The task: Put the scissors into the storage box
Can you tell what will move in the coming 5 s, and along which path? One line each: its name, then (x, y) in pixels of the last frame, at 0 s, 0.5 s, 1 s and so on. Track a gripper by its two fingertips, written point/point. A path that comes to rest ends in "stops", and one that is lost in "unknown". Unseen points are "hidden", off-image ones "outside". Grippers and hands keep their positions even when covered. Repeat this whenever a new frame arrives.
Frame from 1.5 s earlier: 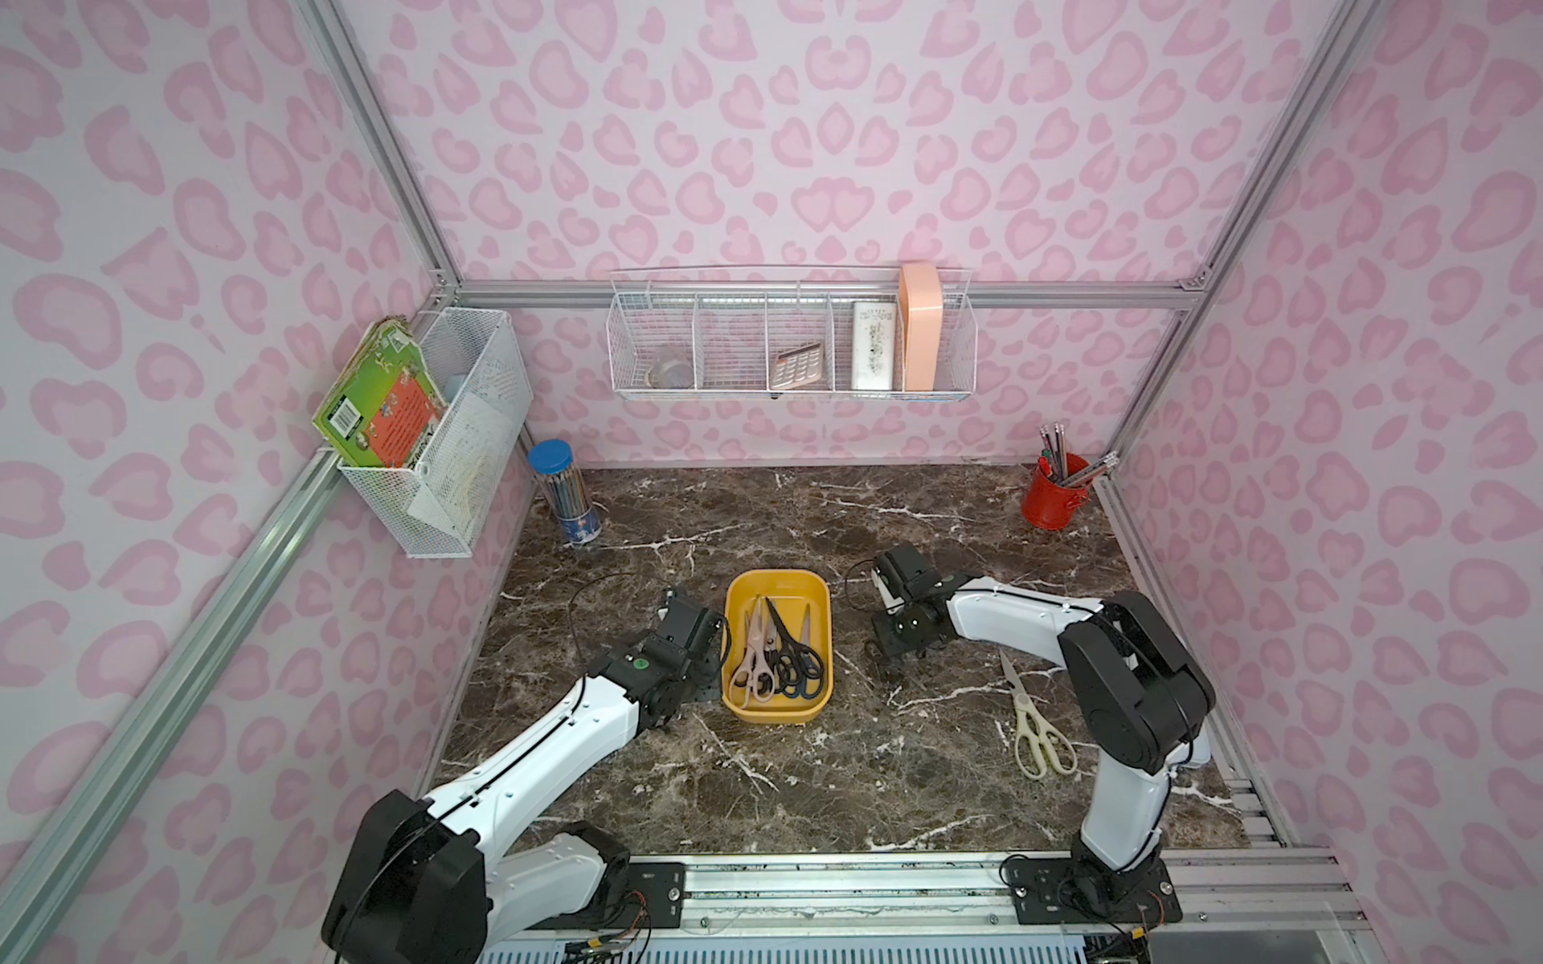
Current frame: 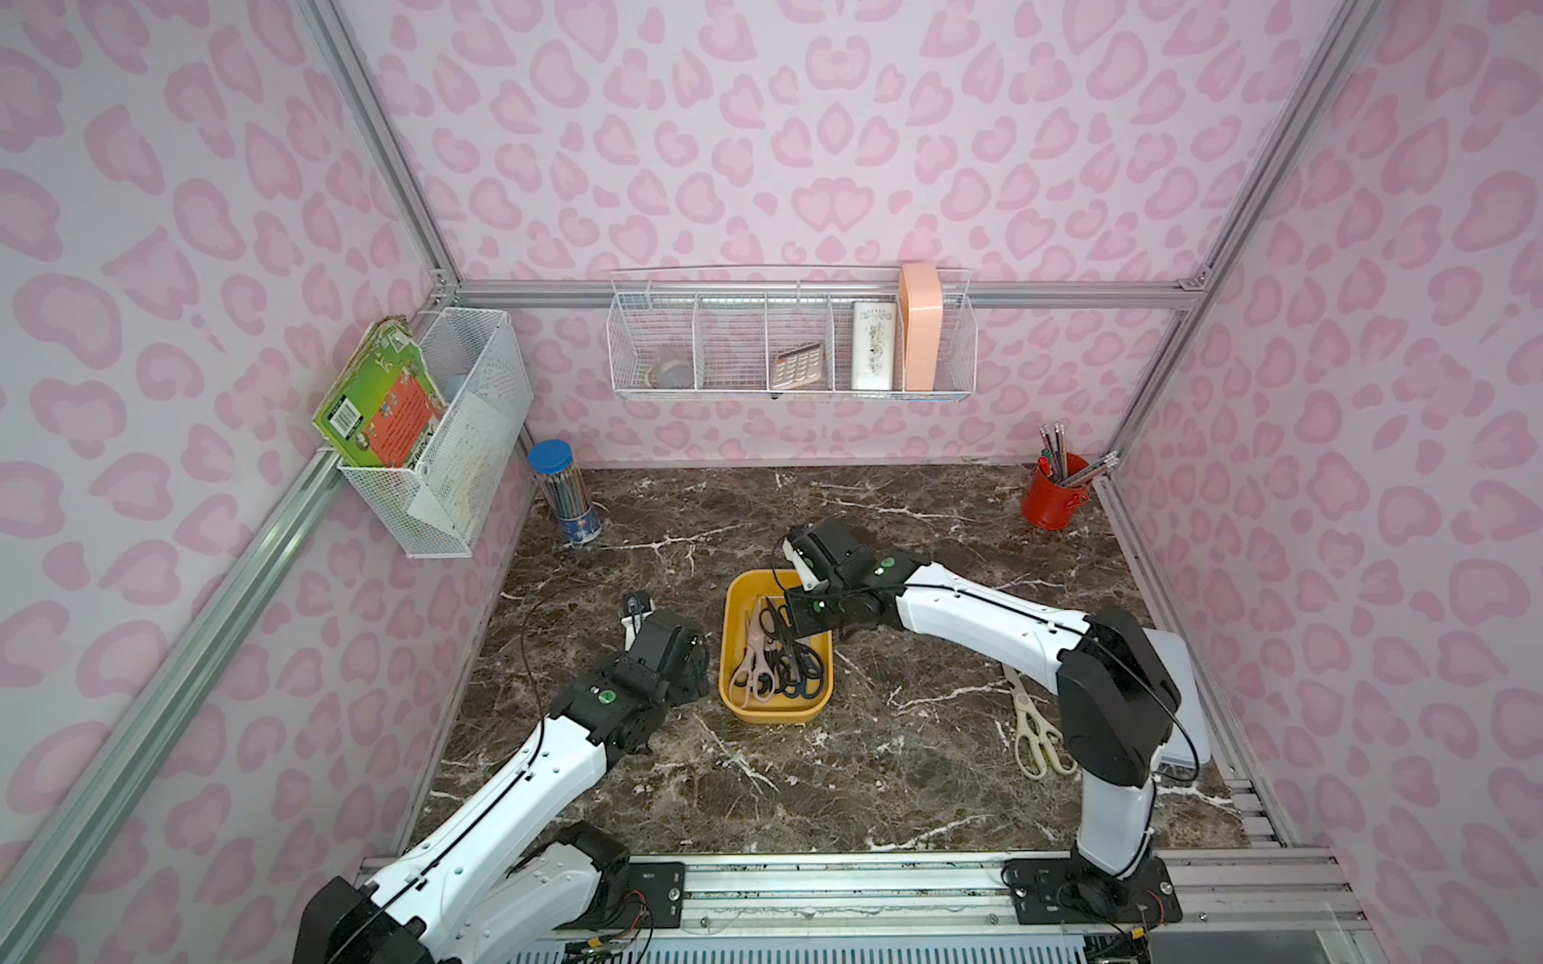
cream-handled scissors: (1034, 723) (1034, 723) (1034, 723) (1034, 723) (1034, 723) hidden hidden hidden hidden (779, 657) (784, 648)
left gripper: (682, 668)/(706, 682) (729, 669)/(755, 684) (775, 671)/(803, 686) (801, 672)/(830, 687) (787, 670)/(816, 685) (759, 664)/(787, 679) (720, 658)/(747, 674) (676, 667)/(707, 680) (654, 680)/(690, 692) (618, 678)/(682, 690) (567, 677)/(671, 688)
right gripper: (788, 617)/(798, 629) (863, 662)/(879, 675) (939, 708)/(959, 722) (982, 735)/(1006, 750) (945, 714)/(961, 728) (888, 673)/(893, 688) (855, 658)/(865, 673) (799, 663)/(813, 677) (758, 672)/(775, 685) (802, 638)/(829, 648) (928, 598)/(982, 602)

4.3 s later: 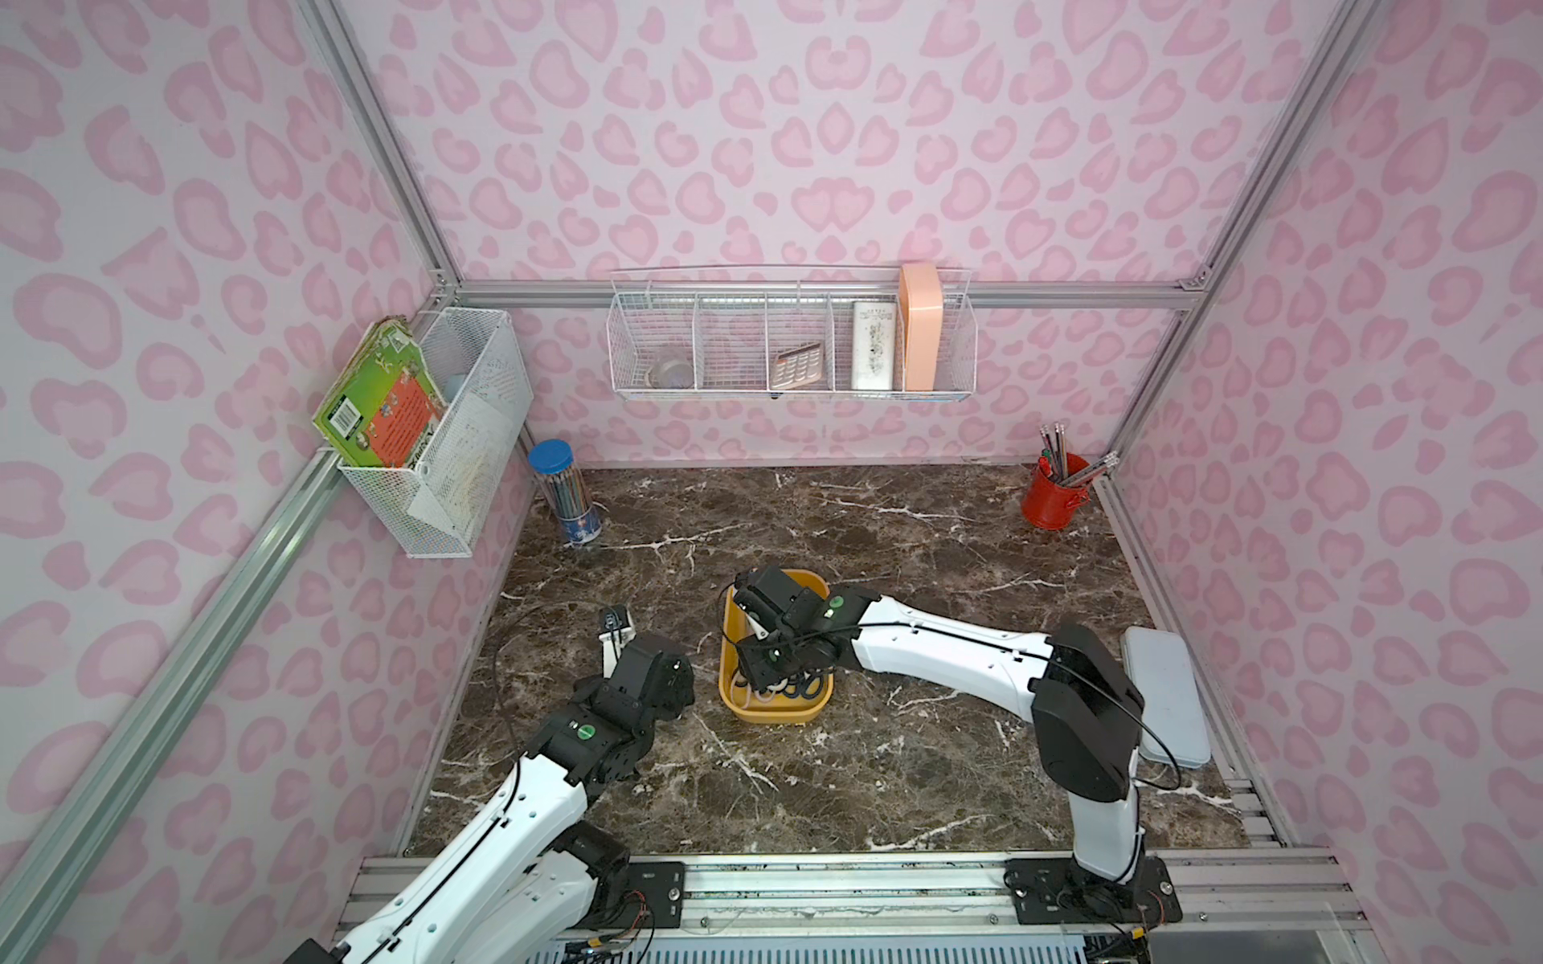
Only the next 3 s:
left gripper: (651, 680)/(690, 692) (569, 675)/(670, 687) (564, 680)/(673, 689) (577, 651)/(673, 656) (588, 620)/(672, 620) (588, 583)/(670, 583) (586, 595)/(668, 595)
right gripper: (747, 668)/(767, 682) (885, 593)/(923, 598) (993, 605)/(1070, 607) (1007, 623)/(1090, 623) (1018, 628)/(1103, 628) (1022, 591)/(1109, 591) (1020, 593)/(1109, 593)

